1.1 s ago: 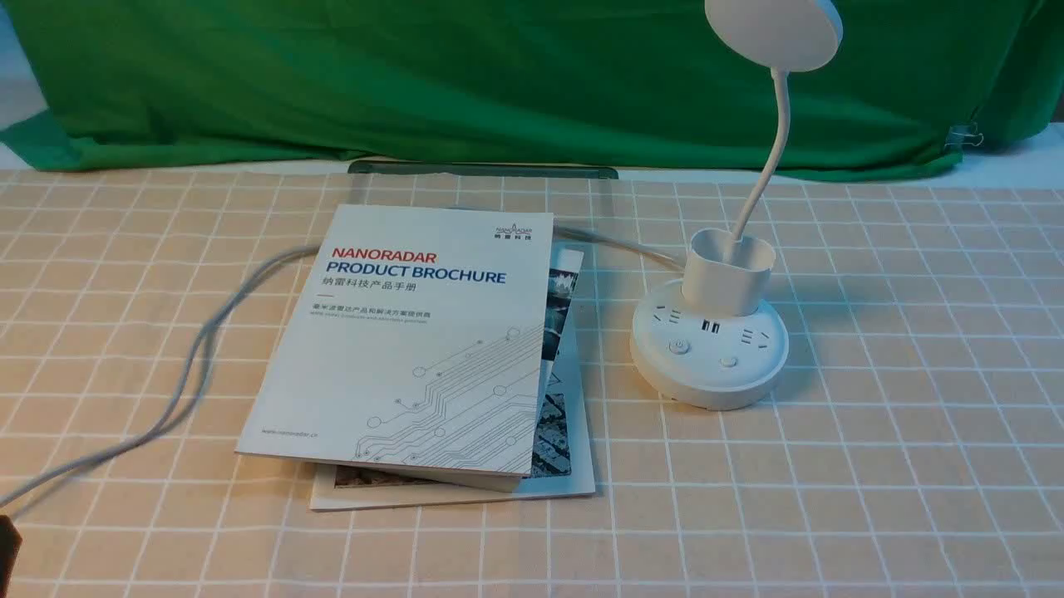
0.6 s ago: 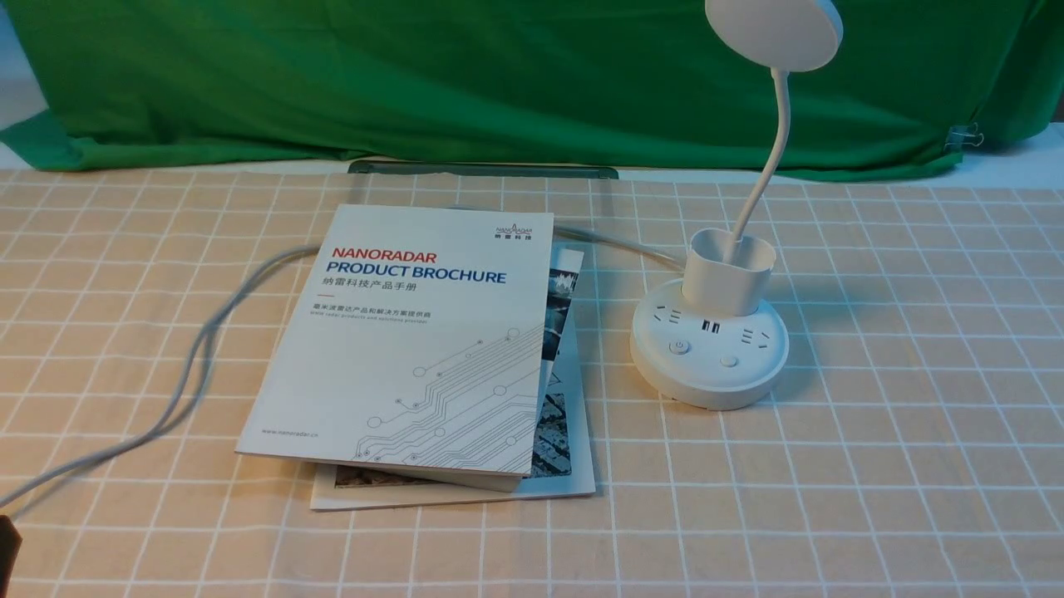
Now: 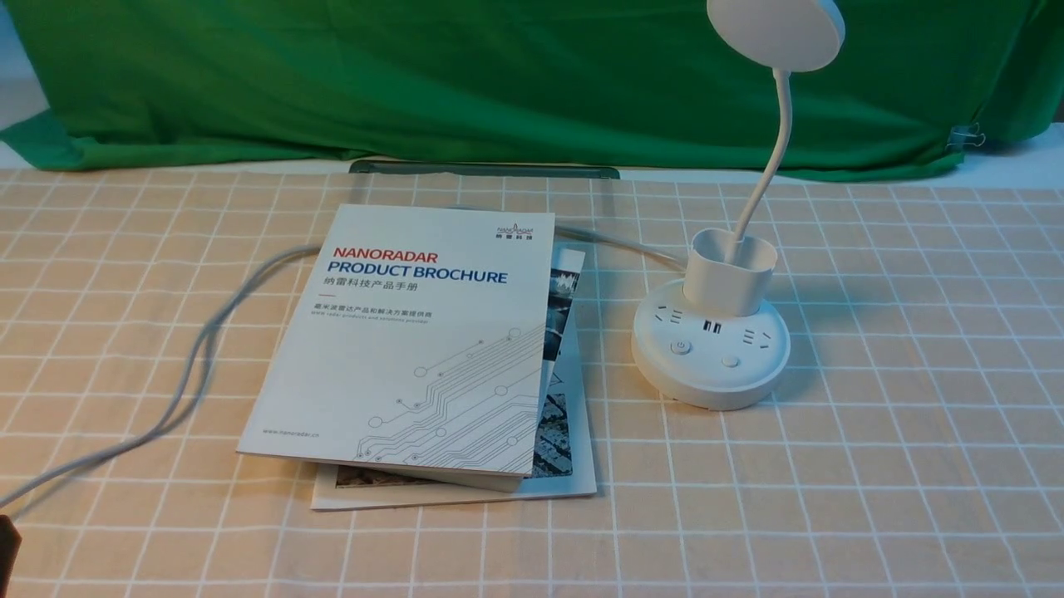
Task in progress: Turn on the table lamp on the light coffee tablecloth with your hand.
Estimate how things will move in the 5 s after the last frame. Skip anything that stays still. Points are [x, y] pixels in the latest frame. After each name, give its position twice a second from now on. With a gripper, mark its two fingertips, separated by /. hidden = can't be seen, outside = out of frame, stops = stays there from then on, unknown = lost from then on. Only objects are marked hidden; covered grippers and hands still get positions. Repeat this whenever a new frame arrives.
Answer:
robot's right gripper: outside outside outside outside outside [850, 359]/[853, 355] [751, 366]/[754, 363] [721, 334]/[724, 331] [721, 346]/[724, 344] [715, 347]/[717, 344] [708, 346]/[710, 344]

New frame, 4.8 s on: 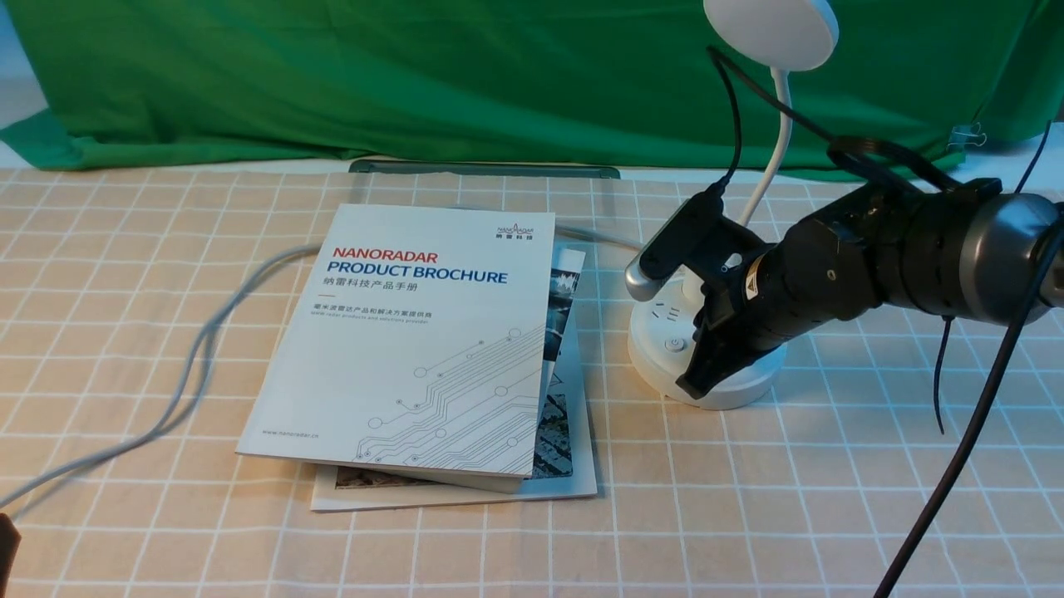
robot's right gripper: [703, 347]/[706, 344] [716, 350]/[718, 348] [719, 353]/[721, 350] [713, 354]/[715, 352] [755, 337]/[758, 334] [933, 334]/[938, 331] outside outside outside outside outside

